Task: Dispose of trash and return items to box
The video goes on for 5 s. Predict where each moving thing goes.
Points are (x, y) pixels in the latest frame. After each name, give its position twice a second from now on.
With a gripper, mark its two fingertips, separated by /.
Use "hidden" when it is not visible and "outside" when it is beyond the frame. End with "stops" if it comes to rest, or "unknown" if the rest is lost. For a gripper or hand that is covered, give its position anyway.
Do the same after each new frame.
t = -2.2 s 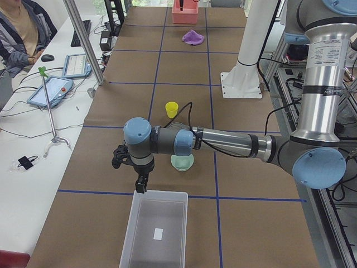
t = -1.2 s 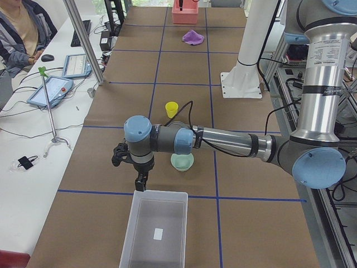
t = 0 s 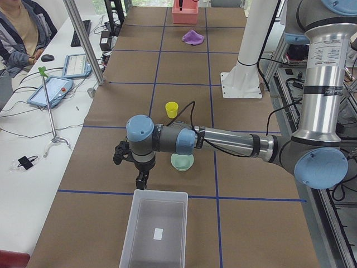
pale green bowl: (182, 161) (182, 161) (182, 161) (182, 161) (182, 161) (182, 158) (182, 154) (176, 156) (162, 167) (153, 186) (151, 205)
robot's left gripper: (144, 188)/(151, 169) (149, 190)/(156, 171) (158, 179)/(165, 163) (169, 178)/(176, 163) (173, 176)/(178, 162) (174, 176)/(178, 164) (176, 167)/(176, 167) (176, 159)/(176, 158) (160, 168)/(160, 168) (144, 196)/(144, 195) (148, 225)/(148, 225)
robot's right gripper: (181, 12)/(181, 8) (181, 12)/(181, 8) (180, 13)/(180, 8) (180, 13)/(180, 9) (180, 13)/(180, 9) (180, 13)/(180, 9) (180, 14)/(180, 9) (180, 14)/(180, 9) (179, 14)/(180, 9) (178, 16)/(178, 11) (177, 20)/(178, 16)

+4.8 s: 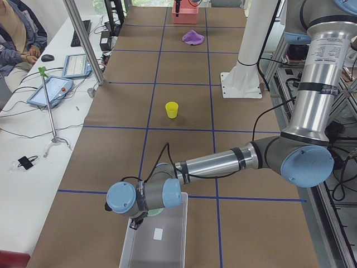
pale green bowl: (151, 205) hidden hidden hidden hidden (148, 232) stops
purple cloth: (193, 38) (193, 38) (193, 38) (193, 38) (193, 38) (193, 38) (191, 36) (190, 35) (188, 30) (183, 15) (181, 6)
robot's left gripper: (146, 216)/(146, 215) (151, 235)/(152, 235) (153, 238)/(153, 237) (136, 231)/(140, 218) (128, 205)/(131, 185) (132, 184)/(134, 165) (135, 174)/(136, 156) (145, 158)/(144, 142) (160, 131)/(157, 117) (170, 118)/(167, 106) (175, 118)/(173, 108)
robot's right gripper: (177, 19)/(178, 14) (178, 22)/(178, 17) (178, 25)/(179, 21) (181, 30)/(181, 25) (186, 33)/(186, 29) (189, 37)/(190, 32) (191, 38)/(192, 34) (191, 35)/(191, 35) (186, 25)/(186, 25) (180, 9)/(180, 9) (179, 0)/(179, 0)

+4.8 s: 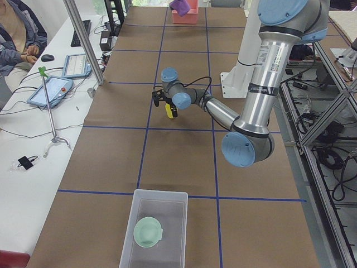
yellow cup: (172, 110) (169, 108) (167, 106) (156, 123) (142, 144) hidden hidden hidden hidden (163, 208) (163, 208)
purple cloth: (180, 6) (182, 5) (185, 3) (187, 6) (188, 10) stops
robot's left gripper: (174, 118)/(172, 107) (176, 117)/(175, 110) (171, 111)/(171, 111) (155, 115)/(155, 115) (139, 148)/(139, 148) (142, 188)/(142, 188) (158, 211)/(158, 211) (160, 222)/(160, 221) (162, 219)/(162, 218) (163, 215)/(163, 214) (157, 212)/(160, 197)
robot's right gripper: (179, 2)/(179, 2) outside outside (187, 1)/(187, 0) (187, 2)/(187, 0) (183, 0)/outside outside (178, 2)/outside (177, 6)/(177, 1) stops

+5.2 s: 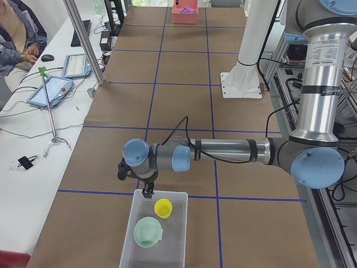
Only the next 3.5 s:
robot's left gripper: (152, 192)/(156, 174) (157, 148)/(160, 131) (157, 156)/(162, 139) (153, 173)/(158, 155) (154, 181)/(159, 162) (154, 182)/(158, 162) (153, 181)/(158, 162) (153, 184)/(157, 165)

